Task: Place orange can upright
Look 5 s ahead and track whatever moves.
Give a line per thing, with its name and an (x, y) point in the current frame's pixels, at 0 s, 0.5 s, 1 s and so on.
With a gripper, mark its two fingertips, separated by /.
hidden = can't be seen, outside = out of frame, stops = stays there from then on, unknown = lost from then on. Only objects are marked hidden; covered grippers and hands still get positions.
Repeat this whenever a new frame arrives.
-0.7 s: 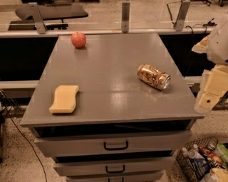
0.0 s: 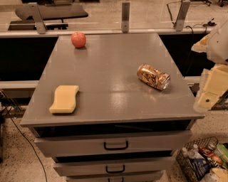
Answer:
orange can: (154, 77) (154, 77) (154, 77) (154, 77) (154, 77) (154, 77) (154, 75) (152, 70) (143, 61) (135, 53) (128, 50)
robot gripper: (199, 109)/(192, 49) (171, 99)/(174, 51) (143, 90)/(157, 53) (126, 84)/(146, 56) (131, 85)/(150, 60) (136, 86)/(154, 64) (139, 81)/(152, 65) (136, 73)/(145, 62) (128, 60)/(136, 51) (121, 52)/(129, 39) (116, 48)/(123, 33)

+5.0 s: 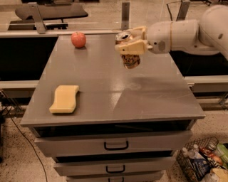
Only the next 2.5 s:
orange can: (128, 50) (129, 55) (130, 61) (132, 65) (133, 68) (133, 71)
robot gripper: (116, 48)/(123, 33) (119, 54)/(124, 38) (121, 59)/(126, 44) (124, 63)/(128, 48) (128, 69)/(131, 49) (132, 76)/(134, 48)

